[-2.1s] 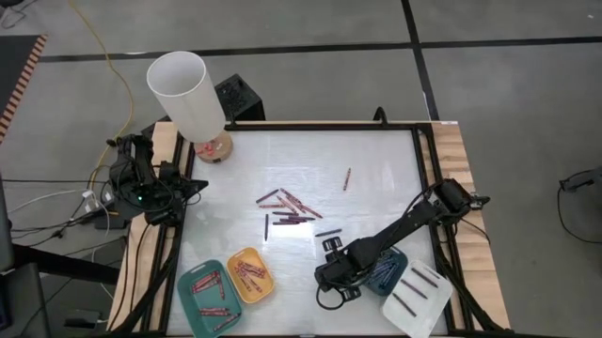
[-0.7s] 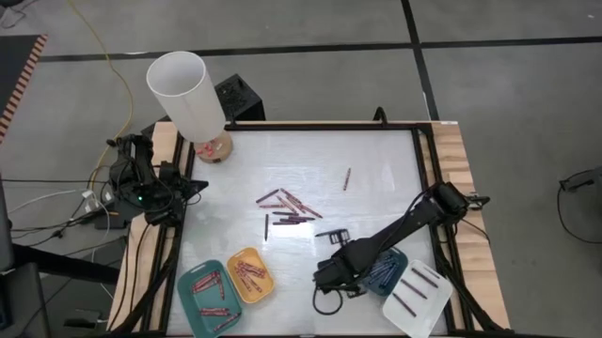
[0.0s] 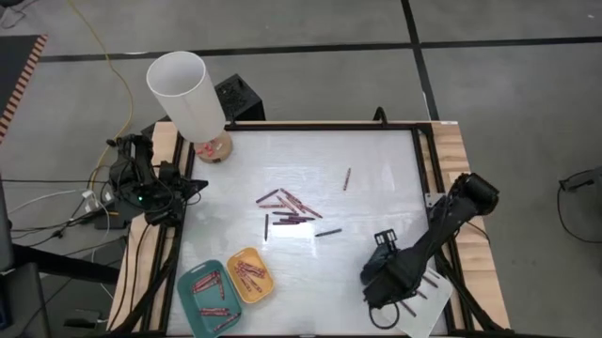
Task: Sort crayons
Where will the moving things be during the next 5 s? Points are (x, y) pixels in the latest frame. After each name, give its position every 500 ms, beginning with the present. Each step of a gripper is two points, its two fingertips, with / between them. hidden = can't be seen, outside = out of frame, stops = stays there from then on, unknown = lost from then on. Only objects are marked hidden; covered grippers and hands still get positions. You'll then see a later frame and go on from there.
robot's right gripper: (393, 259)/(393, 259) (390, 263)/(390, 263) (386, 264)/(386, 264) (382, 265)/(382, 265) (385, 266)/(385, 266) (386, 270)/(383, 264) (365, 268)/(363, 261) (328, 240)/(327, 232) (329, 233)/(327, 220) (329, 235)/(327, 222) (331, 236)/(330, 225)

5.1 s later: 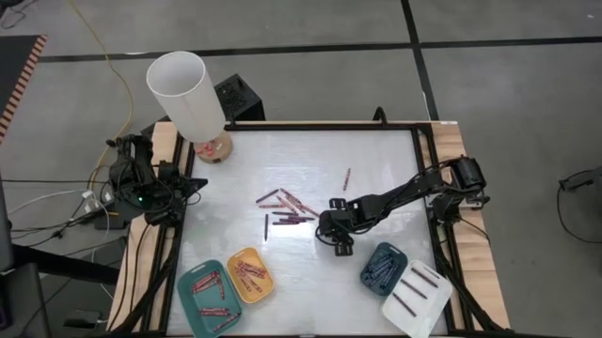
robot's right gripper: (332, 234)/(331, 225) (333, 229)/(333, 229) (331, 238)/(331, 238) (376, 250)/(376, 250) (388, 265)/(388, 264) (389, 263)/(389, 263) (386, 263)/(386, 262) (381, 260)/(380, 259) (390, 259)/(390, 258) (387, 263)/(385, 259) (387, 266)/(384, 260)

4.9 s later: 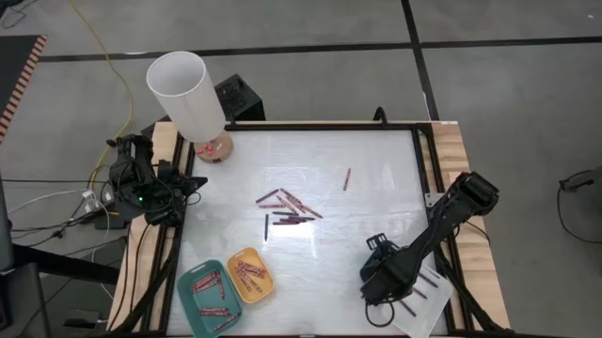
purple crayon: (293, 221) (293, 221) (293, 221) (293, 221) (293, 221) (293, 221) (293, 221) (293, 224) (293, 228) (293, 234) (293, 234)
purple crayon: (286, 223) (286, 223) (286, 223) (286, 223) (286, 223) (286, 223) (286, 225) (285, 229) (285, 234) stops
robot's right gripper: (387, 265)/(385, 260) (370, 265)/(368, 259) (311, 237)/(311, 231) (302, 229)/(302, 221) (305, 229)/(304, 215) (310, 230)/(309, 218) (310, 222)/(310, 218) (310, 222)/(310, 222) (310, 224)/(310, 224) (319, 240)/(319, 239) (369, 270)/(369, 270)

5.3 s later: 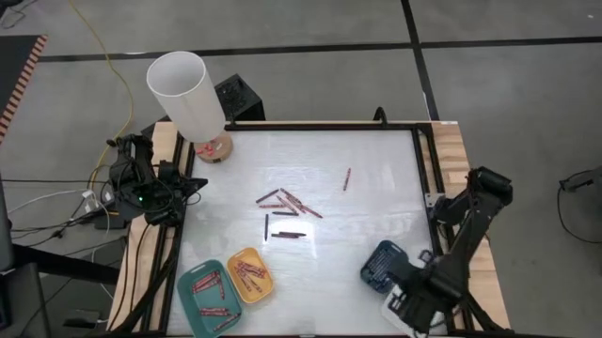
robot's right gripper: (402, 282)/(402, 282) (433, 290)/(433, 290) (431, 296)/(431, 296) (430, 294)/(430, 293) (428, 294)/(431, 291) (414, 300)/(416, 296) (345, 251)/(346, 246) (316, 237)/(316, 230) (305, 240)/(305, 229) (304, 236)/(305, 230) (305, 232)/(305, 232)

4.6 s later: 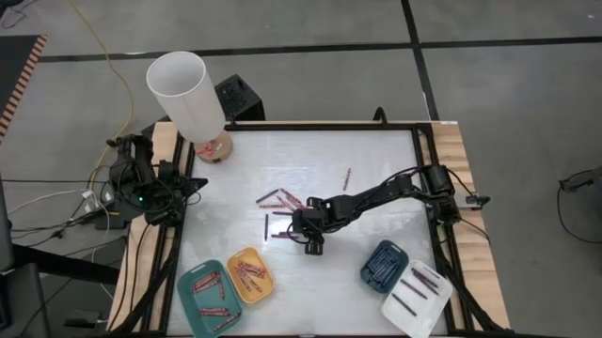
purple crayon: (293, 233) (293, 228) (322, 243) (351, 257) (374, 268) hidden (419, 280) (413, 287) (409, 293) (406, 299) (403, 304)
robot's right gripper: (305, 234)/(305, 231) (305, 232)/(305, 231) (309, 240)/(309, 240) (347, 262)/(347, 262) (393, 271)/(393, 271) (433, 289)/(433, 289) (435, 293)/(435, 293) (429, 296)/(429, 296) (426, 299)/(426, 299) (424, 302)/(424, 302) (423, 309)/(423, 309)

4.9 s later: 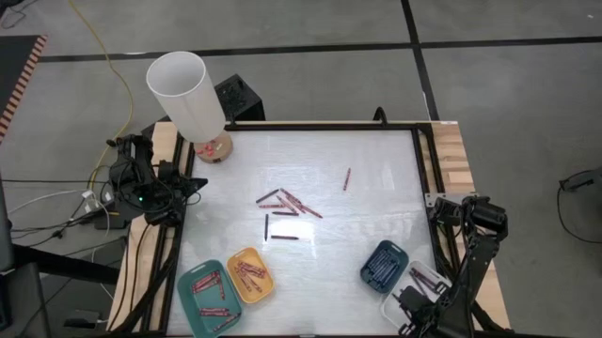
purple crayon: (404, 304) (401, 304) hidden (422, 290) stops
robot's right gripper: (423, 309)/(423, 309) (429, 312)/(432, 308) (419, 308)/(424, 302) (371, 267)/(375, 261) (320, 222)/(323, 216) (313, 211)/(315, 205) (311, 214)/(313, 208) (311, 215)/(313, 209) (315, 213)/(315, 212) (313, 211)/(313, 211) (303, 217)/(303, 217)

